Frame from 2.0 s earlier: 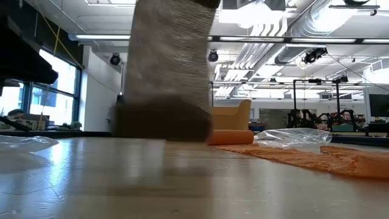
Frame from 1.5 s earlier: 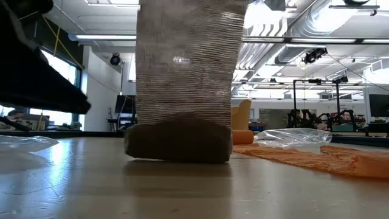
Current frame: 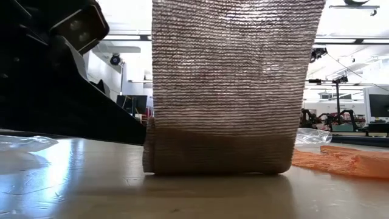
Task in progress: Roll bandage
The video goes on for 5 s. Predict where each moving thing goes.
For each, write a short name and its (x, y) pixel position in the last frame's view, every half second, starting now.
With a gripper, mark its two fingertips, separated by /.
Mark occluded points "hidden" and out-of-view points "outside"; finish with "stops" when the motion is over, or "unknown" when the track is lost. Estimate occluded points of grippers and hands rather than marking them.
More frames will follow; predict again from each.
brown elastic bandage: (227, 97) (237, 99) (252, 103) (277, 116) (277, 116) (276, 116) (275, 115) (274, 115) (275, 116) (276, 118) (278, 117)
robot's left gripper: (151, 136)/(149, 134) (162, 145)/(155, 149) (159, 142)/(152, 143) (156, 146)/(142, 144) (179, 103)/(164, 97) (165, 116)/(141, 119) (169, 116)/(148, 119) (175, 121)/(154, 126) (190, 123)/(164, 132) (193, 139)/(174, 153) (198, 146)/(186, 157)

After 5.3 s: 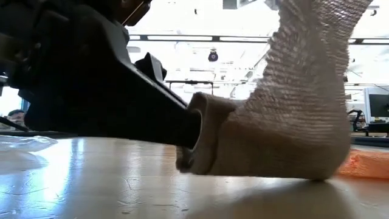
brown elastic bandage: (280, 116) (283, 113) (250, 97) (224, 55) (209, 32) (218, 46) (228, 60) (228, 67) (239, 61) (261, 49) (274, 38)
robot's left gripper: (209, 131)/(204, 134) (192, 155)/(192, 156) (186, 149)/(186, 149) (153, 92)/(153, 92) (135, 50)/(135, 50) (131, 85)/(132, 85) (166, 94)/(166, 94) (194, 96)/(194, 96) (165, 72)/(165, 72) (193, 19)/(193, 19) (197, 73)/(197, 73)
robot's right gripper: outside outside outside outside outside outside outside outside (361, 54)/(361, 54) (323, 128)/(323, 128) outside

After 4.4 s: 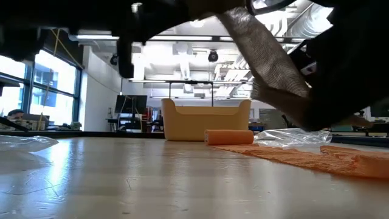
brown elastic bandage: (258, 52) (271, 40) (255, 64) (275, 68) (240, 40) (208, 41) (185, 32) (92, 33) (156, 113) (141, 134) (149, 119)
robot's left gripper: (192, 14)/(192, 14) (192, 64)/(192, 64) (206, 107)/(206, 107) (228, 101)/(228, 101) (176, 34)/(176, 34) outside outside outside (122, 96)/(122, 96) (100, 136)/(100, 136) (98, 140)/(98, 140)
robot's right gripper: (309, 128)/(309, 128) outside outside outside (239, 96)/(239, 96) (194, 96)/(193, 96) (212, 75)/(205, 82) (215, 61)/(201, 72) (307, 113)/(273, 120) (176, 104)/(169, 105) (155, 170)/(154, 167)

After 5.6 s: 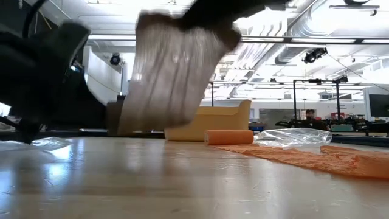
brown elastic bandage: (164, 88) (177, 73) (192, 82) (176, 81) (159, 80) (161, 84) (160, 100) (159, 127) (157, 143) (157, 136) (156, 127)
robot's left gripper: (120, 123)/(120, 123) (142, 67)/(142, 67) (161, 104)/(161, 104) (139, 85)/(139, 85) (111, 80)/(111, 80) (112, 84)/(112, 84) (113, 84)/(113, 84) (110, 121)/(110, 121) (114, 143)/(114, 143) (116, 147)/(116, 147) (103, 138)/(103, 138)
robot's right gripper: (183, 23)/(182, 23) (212, 127)/(212, 127) (177, 33)/(177, 33) (182, 62)/(182, 62) (170, 86)/(170, 86) (164, 82)/(166, 91) (177, 66)/(174, 79) (217, 35)/(194, 55) (193, 170)/(188, 162) (186, 95)/(185, 95) (178, 85)/(178, 85)

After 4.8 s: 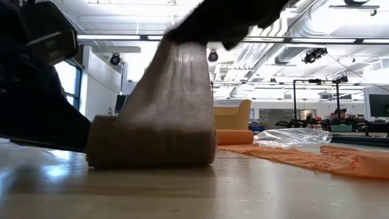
brown elastic bandage: (158, 125) (152, 131) (151, 135) (152, 137) (168, 97) (179, 103) (194, 101) (187, 144) (194, 144) (196, 125) (202, 123)
robot's left gripper: (107, 148)/(107, 148) (100, 137)/(100, 137) (104, 137)/(104, 137) (106, 139)/(106, 139) (122, 130)/(122, 130) (139, 128)/(139, 128) (151, 103)/(151, 103) (144, 149)/(144, 149) (143, 150)/(143, 150) (149, 139)/(149, 139) (155, 133)/(155, 133)
robot's right gripper: (173, 40)/(173, 40) (184, 100)/(184, 100) (177, 144)/(177, 144) (178, 149)/(178, 149) (193, 18)/(193, 18) (169, 34)/(169, 34) (198, 100)/(198, 100) (193, 149)/(193, 149) (205, 137)/(204, 137) (219, 97)/(211, 106) (195, 98)/(185, 107)

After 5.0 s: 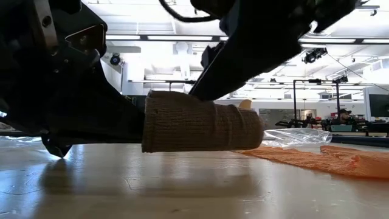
brown elastic bandage: (202, 123) (201, 128) (212, 127) (234, 122) (237, 112) (239, 102) (247, 100) (255, 99) (242, 92) (238, 90) (216, 108)
clear plastic bag: (33, 145) (33, 145) (32, 145) (34, 144) (45, 140) (55, 135) (35, 141) (15, 148) (15, 148) (17, 142) (40, 123)
robot's left gripper: (155, 133)/(155, 133) (155, 133)/(155, 133) (143, 126)/(144, 121) (42, 119)/(46, 113) (79, 141)/(79, 141) (117, 74)/(118, 74) (138, 155)/(142, 155) (27, 57)/(22, 50) outside outside outside
robot's right gripper: (195, 98)/(185, 107) (215, 176)/(195, 165) (221, 171)/(216, 169) (251, 158)/(247, 155) (250, 152)/(247, 149) (241, 140)/(239, 138) (294, 152)/(290, 149) (251, 131)/(249, 128) (233, 123)/(231, 120) (234, 123)/(232, 121) (220, 136)/(216, 133)

